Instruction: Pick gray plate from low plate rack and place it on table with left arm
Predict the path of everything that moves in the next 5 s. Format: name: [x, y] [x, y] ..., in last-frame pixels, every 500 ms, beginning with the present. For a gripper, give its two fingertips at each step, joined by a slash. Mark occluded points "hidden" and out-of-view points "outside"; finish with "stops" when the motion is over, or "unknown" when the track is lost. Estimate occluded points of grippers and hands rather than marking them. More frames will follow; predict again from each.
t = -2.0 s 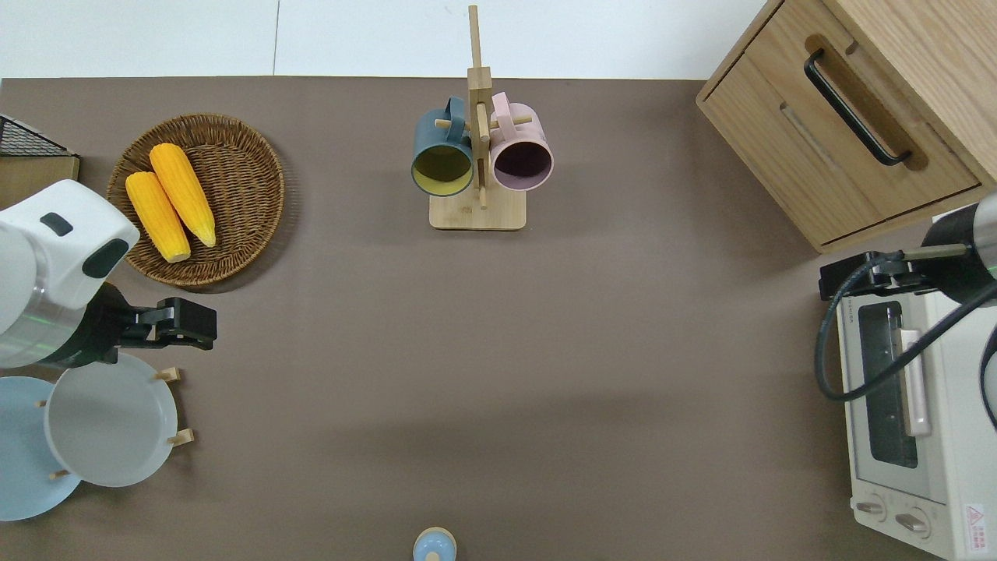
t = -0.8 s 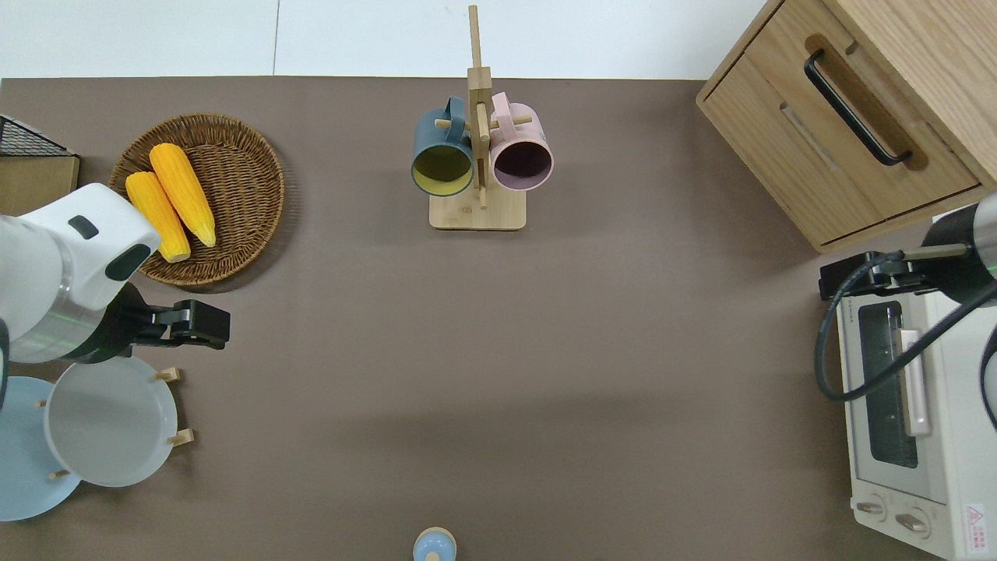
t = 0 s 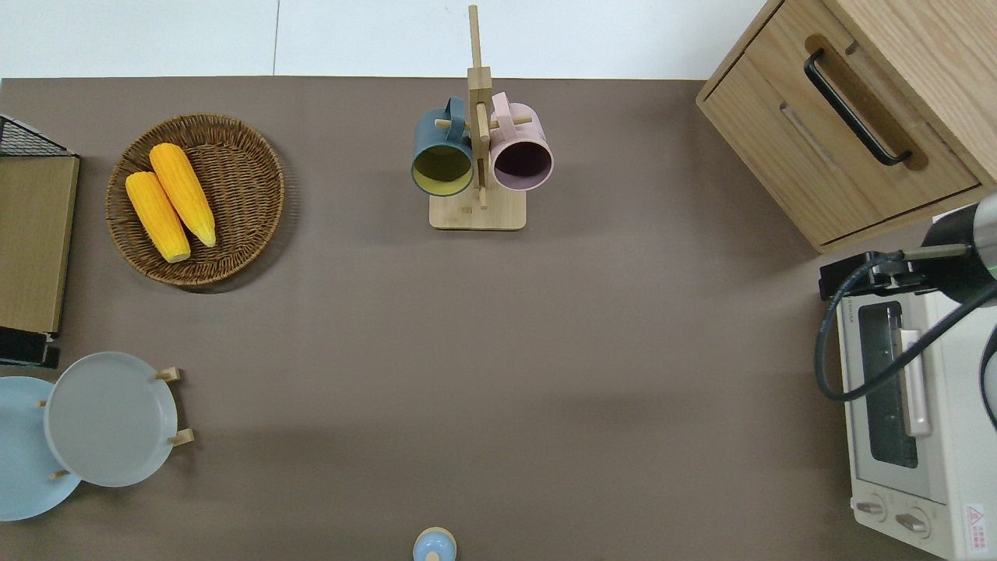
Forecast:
gray plate: [111, 419] [111, 419] [111, 419] [111, 419] [112, 419] [115, 418] [112, 419] [106, 421] [64, 429] [117, 429] [173, 430]
left gripper: [53, 341]/[56, 363] [46, 356]/[50, 375] [70, 378]/[74, 391] [96, 401]/[99, 407] [98, 406]/[101, 413] [94, 408]/[96, 417] [94, 408]/[94, 419] [87, 410]/[87, 421] [42, 411]/[40, 425] [96, 407]/[96, 422] [152, 403]/[152, 419]

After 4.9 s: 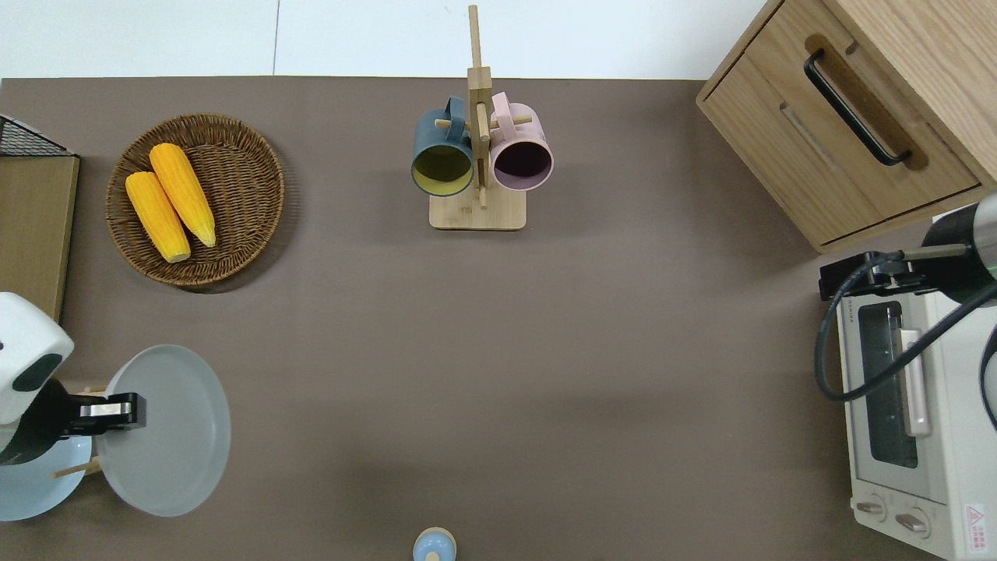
gray plate: [164, 430] [234, 429] [297, 429] [296, 435] [282, 434] [296, 431] [304, 426] [312, 422] stops
left gripper: [143, 404]/[143, 419] [208, 403]/[207, 419] [264, 404]/[262, 420] [262, 418]/[262, 427] [250, 420]/[250, 426] [264, 418]/[264, 423] [269, 412]/[268, 418] [273, 406]/[272, 413] [270, 392]/[269, 401] [253, 366]/[253, 376] [226, 333]/[224, 349]

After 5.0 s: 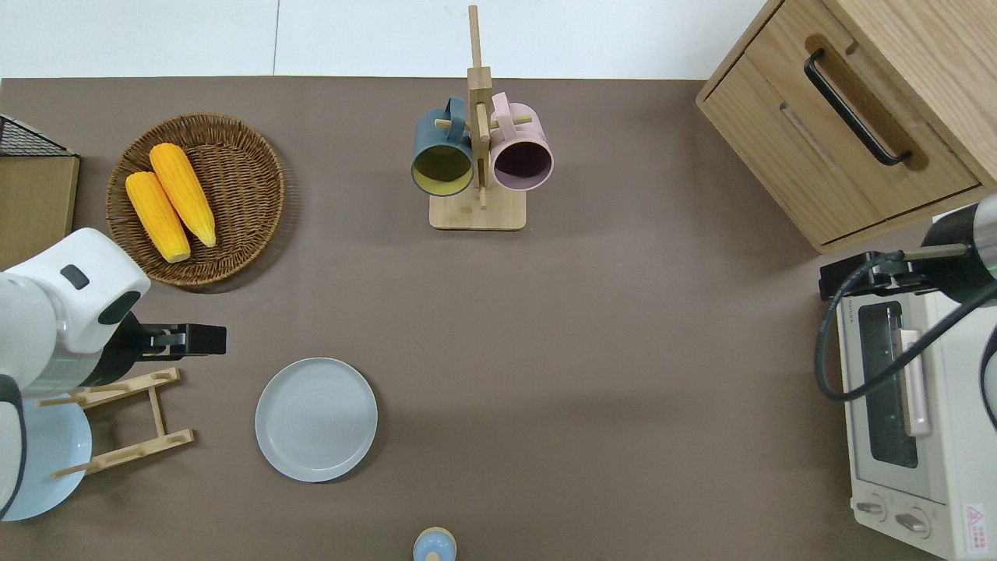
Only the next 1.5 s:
left gripper: [226, 333]/[224, 349] [234, 326]/[233, 343] [241, 319]/[241, 337] [248, 313]/[248, 332]

